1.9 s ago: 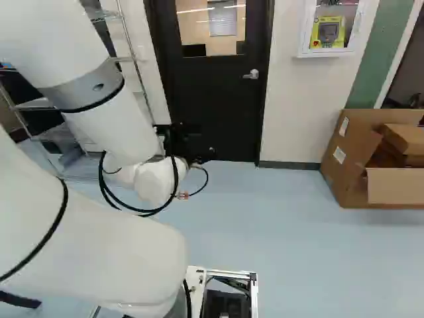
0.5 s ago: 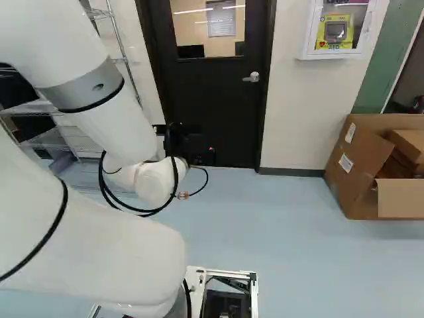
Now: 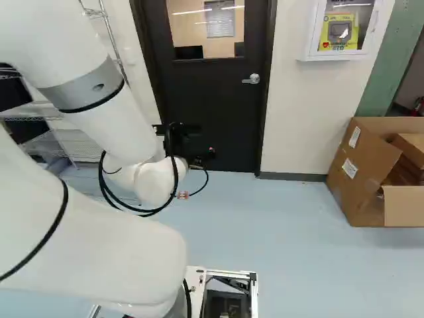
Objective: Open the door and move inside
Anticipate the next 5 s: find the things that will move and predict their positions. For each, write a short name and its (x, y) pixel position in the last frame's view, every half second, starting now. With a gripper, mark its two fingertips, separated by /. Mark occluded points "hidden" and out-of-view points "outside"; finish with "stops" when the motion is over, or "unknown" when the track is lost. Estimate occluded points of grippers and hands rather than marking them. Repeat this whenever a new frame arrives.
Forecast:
black door with window: (209, 79) (207, 81) (194, 83) (183, 84) (180, 86) (177, 87) (175, 89) (171, 91) (167, 93) (162, 95) (158, 96)

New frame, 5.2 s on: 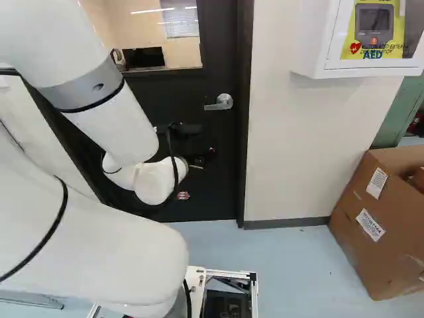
black robot gripper: (207, 147)/(211, 148) (208, 139)/(213, 140) (208, 129)/(213, 130) (207, 119)/(212, 120) (207, 111)/(212, 111) (207, 102)/(211, 103) (208, 101)/(213, 101) (209, 101)/(214, 101) (209, 107)/(213, 108) (209, 116)/(214, 117) (211, 123)/(215, 123)

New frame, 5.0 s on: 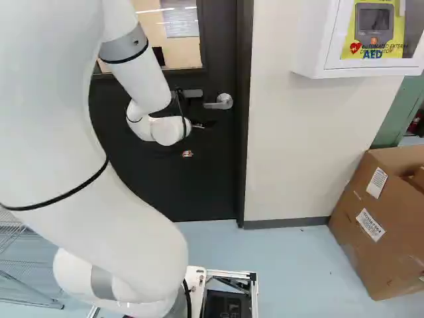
black robot gripper: (211, 123)/(215, 123) (210, 125)/(215, 126) (209, 121)/(214, 121) (209, 114)/(214, 114) (210, 105)/(215, 106) (212, 99)/(217, 99) (215, 99)/(220, 100) (216, 105)/(221, 106) (217, 114)/(221, 114) (217, 121)/(222, 122) (218, 125)/(223, 126)

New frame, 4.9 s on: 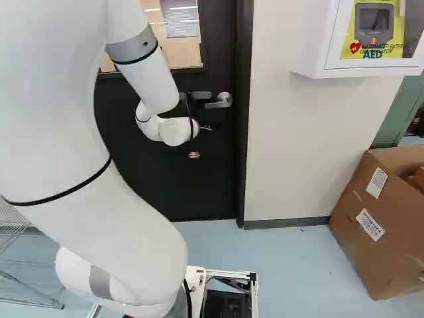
black door with window: (159, 95) (159, 95) (159, 95) (159, 94) (158, 92) (157, 91) (156, 90) (155, 89) (153, 89) (150, 87) (148, 87)
black robot gripper: (218, 125)/(223, 125) (219, 126)/(224, 127) (219, 126)/(223, 127) (216, 124)/(221, 125) (213, 121)/(217, 122) (211, 119)/(215, 121) (206, 117)/(210, 118) (199, 116)/(203, 117) (193, 113)/(196, 114) (189, 111)/(193, 112) (189, 112)/(193, 113)

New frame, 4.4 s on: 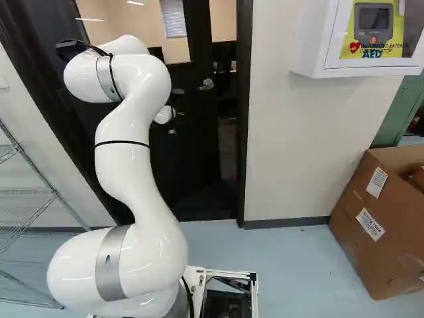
black robot gripper: (189, 111)/(193, 112) (189, 111)/(193, 112) (190, 112)/(194, 113) (191, 113)/(195, 113) (194, 114)/(198, 115) (197, 115)/(201, 116) (200, 119)/(204, 119) (203, 122)/(208, 123) (207, 126)/(211, 127) stops

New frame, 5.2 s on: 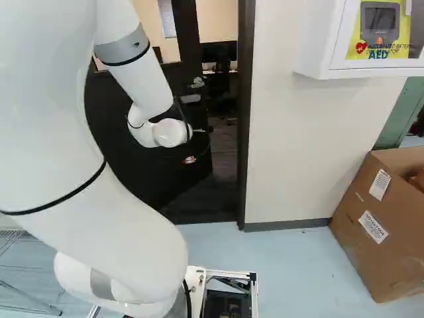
black door with window: (144, 87) (144, 88) (144, 90) (145, 92) (149, 94) (150, 96) stops
black robot gripper: (209, 127)/(213, 128) (209, 127)/(213, 128) (209, 127)/(213, 128) (209, 127)/(213, 128) (209, 127)/(213, 128) (208, 127)/(213, 128) (208, 127)/(213, 128) (207, 126)/(212, 127) (206, 125)/(211, 125) (203, 121)/(208, 122) (201, 119)/(206, 120)

